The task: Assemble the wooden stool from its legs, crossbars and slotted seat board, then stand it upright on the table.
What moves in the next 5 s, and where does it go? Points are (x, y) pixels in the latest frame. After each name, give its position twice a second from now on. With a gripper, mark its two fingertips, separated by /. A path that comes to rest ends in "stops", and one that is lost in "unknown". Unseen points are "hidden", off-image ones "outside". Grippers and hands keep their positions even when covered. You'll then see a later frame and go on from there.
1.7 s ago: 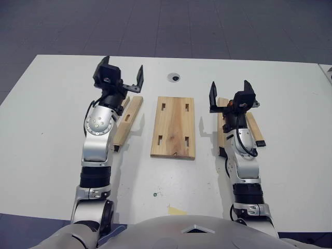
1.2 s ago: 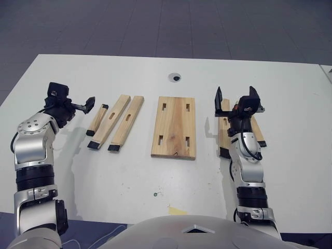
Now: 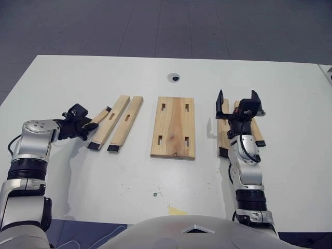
short wooden crossbar with black ends: (98, 119) (127, 79) (156, 39) (185, 67) (191, 80) (199, 83) (220, 96) (242, 109) (243, 110) (239, 108) (237, 107)
left gripper: (92, 120)/(99, 125) (119, 81)/(127, 88) (146, 42)/(156, 51) (175, 67)/(183, 78) (180, 80)/(188, 90) (178, 78)/(187, 88) (149, 62)/(169, 70) (119, 46)/(150, 52) (115, 45)/(148, 53) (118, 48)/(151, 58) (121, 49)/(154, 60)
right gripper: (221, 89)/(253, 90) (211, 75)/(235, 77) (201, 62)/(217, 64) (190, 71)/(200, 77) (188, 68)/(195, 75) (198, 71)/(203, 76) (221, 86)/(225, 90) (244, 100)/(248, 104) (243, 102)/(249, 105) (237, 100)/(245, 103) (240, 84)/(252, 86)

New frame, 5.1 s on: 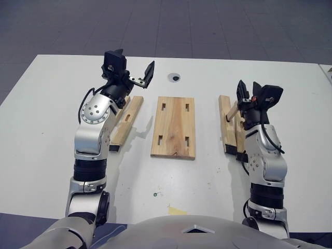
short wooden crossbar with black ends: (237, 107) (237, 107) (237, 107) (237, 107) (235, 107) (233, 107) (233, 107) (234, 107) (233, 107) (239, 94) (209, 69)
slotted wooden stool leg: (228, 125) (228, 125) (228, 125) (228, 125) (228, 125) (227, 125) (227, 125) (227, 125) (224, 124) (228, 108) (189, 57)
left gripper: (122, 49)/(154, 61) (124, 49)/(157, 60) (126, 49)/(158, 60) (127, 49)/(158, 61) (126, 52)/(157, 63) (124, 59)/(155, 69) (121, 58)/(151, 68) (119, 56)/(150, 66) (119, 56)/(151, 66) (119, 52)/(150, 62) (154, 23)/(164, 17)
right gripper: (241, 80)/(254, 81) (237, 65)/(263, 67) (232, 59)/(264, 61) (231, 59)/(261, 61) (241, 53)/(271, 56) (226, 99)/(253, 96) (212, 121)/(241, 120) (210, 124)/(239, 122) (216, 128)/(236, 125) (222, 117)/(237, 116) (191, 84)/(211, 78)

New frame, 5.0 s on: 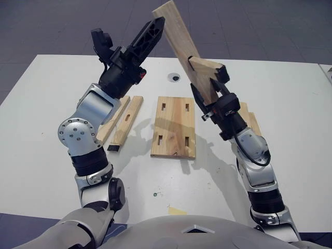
short wooden crossbar with black ends: (209, 69) (193, 76) (195, 74) (169, 21) (145, 23) (138, 71) (138, 103) (139, 106) (144, 111) (148, 114) (160, 111)
slotted wooden stool leg: (189, 57) (170, 61) (170, 59) (141, 31) (117, 30) (113, 64) (117, 89) (117, 92) (121, 94) (123, 98) (135, 96)
wooden seat board with four slots: (174, 127) (174, 127) (174, 127) (174, 127) (167, 128) (164, 128) (164, 127) (164, 127) (163, 127) (161, 123) (170, 118)
left gripper: (154, 23)/(164, 17) (154, 22)/(167, 16) (160, 28)/(168, 24) (120, 2)/(126, 0) (97, 2)/(102, 0) (101, 41)/(107, 40) (109, 70)/(117, 69) (109, 74)/(119, 73) (114, 77)/(125, 76) (113, 83)/(126, 82) (125, 82)/(139, 80)
right gripper: (191, 84)/(211, 78) (177, 88)/(199, 82) (176, 87)/(198, 83) (181, 93)/(202, 76) (177, 130)/(194, 109) (180, 137)/(197, 117) (183, 132)/(202, 112) (183, 132)/(202, 112) (182, 132)/(201, 112) stops

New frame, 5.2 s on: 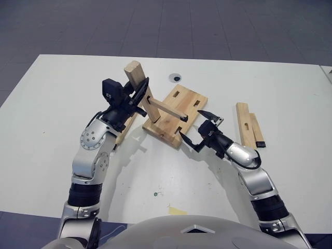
slotted wooden stool leg: hidden (109, 122) (109, 122) (109, 122) (109, 122) (109, 122) (109, 121) (108, 121) (97, 89) (110, 28) (177, 3)
left gripper: (135, 79)/(148, 77) (128, 40)/(142, 45) (80, 0)/(117, 0) (130, 14)/(163, 22) (49, 13)/(84, 12) (91, 110)/(115, 120) (93, 117)/(115, 127) (96, 122)/(112, 131) (87, 100)/(99, 105) (95, 41)/(111, 51) (153, 1)/(168, 27)
right gripper: (179, 131)/(198, 110) (178, 131)/(197, 110) (177, 132)/(196, 111) (176, 130)/(195, 110) (176, 134)/(195, 114) (177, 134)/(197, 115) (177, 134)/(197, 115) (177, 134)/(197, 115) (187, 123)/(209, 106) (216, 72)/(232, 63) (252, 0)/(242, 2)

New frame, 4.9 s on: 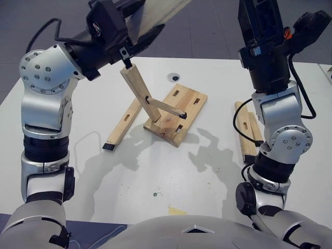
short wooden crossbar with black ends: (167, 107) (167, 107) (167, 107) (167, 107) (167, 107) (184, 112) (198, 116) (198, 116) (201, 112) (205, 106) (209, 100)
slotted wooden stool leg: (141, 93) (141, 93) (141, 93) (141, 93) (141, 93) (156, 104) (167, 113) (168, 113) (173, 111) (179, 107) (186, 103)
slotted wooden stool leg: (172, 1) (196, 10) (218, 13) (240, 17) (262, 20) (269, 25) (274, 31) (272, 36) (265, 47) (256, 62) (246, 76)
wooden seat board with four slots: (176, 115) (176, 115) (176, 115) (176, 115) (176, 115) (181, 117) (186, 118) (186, 118) (187, 116) (188, 112) (190, 108)
left gripper: (148, 0)/(165, 24) (169, 7)/(181, 38) (131, 5)/(152, 26) (93, 2)/(124, 13) (54, 0)/(96, 0) (90, 6)/(123, 18) (124, 21)/(148, 44) (153, 75)/(166, 98) (169, 95)/(178, 116) (178, 91)/(187, 108) (186, 87)/(195, 101)
right gripper: (249, 0)/(243, 3) (262, 0)/(239, 0) (273, 0)/(255, 2) (284, 0)/(271, 3) (295, 0)/(287, 5) (298, 2)/(292, 11) (300, 4)/(295, 17) (293, 11)/(289, 23) (281, 24)/(280, 35) (264, 42)/(269, 51) (248, 60)/(257, 68)

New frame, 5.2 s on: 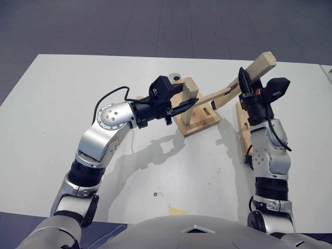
short wooden crossbar with black ends: (211, 97) (211, 97) (210, 97) (209, 96) (205, 95) (200, 95) (195, 95) (193, 94) (193, 94) (179, 96) (178, 96)
slotted wooden stool leg: (189, 101) (188, 101) (188, 101) (186, 101) (184, 100) (179, 98) (171, 95) (169, 94) (169, 94) (154, 92) (152, 91)
slotted wooden stool leg: (243, 82) (240, 83) (236, 83) (233, 83) (228, 82) (224, 83) (220, 84) (219, 85) (219, 85) (205, 88) (205, 89)
wooden seat board with four slots: (190, 107) (190, 107) (190, 106) (188, 106) (186, 106) (184, 105) (182, 104) (181, 104) (181, 104) (174, 104) (174, 104)
left gripper: (190, 85)/(199, 99) (189, 85)/(198, 99) (189, 85)/(198, 99) (187, 85)/(196, 99) (184, 84)/(194, 97) (172, 69)/(187, 85) (154, 45)/(178, 67) (148, 30)/(176, 56) (117, 0)/(150, 0) (117, 0)/(153, 0) (89, 0)/(126, 0)
right gripper: (241, 67)/(253, 74) (237, 68)/(250, 74) (234, 69)/(247, 75) (229, 70)/(244, 75) (223, 71)/(239, 74) (218, 71)/(235, 74) (214, 70)/(232, 73) (215, 60)/(241, 66) (248, 0)/(262, 0) (215, 17)/(237, 26) (231, 5)/(240, 21)

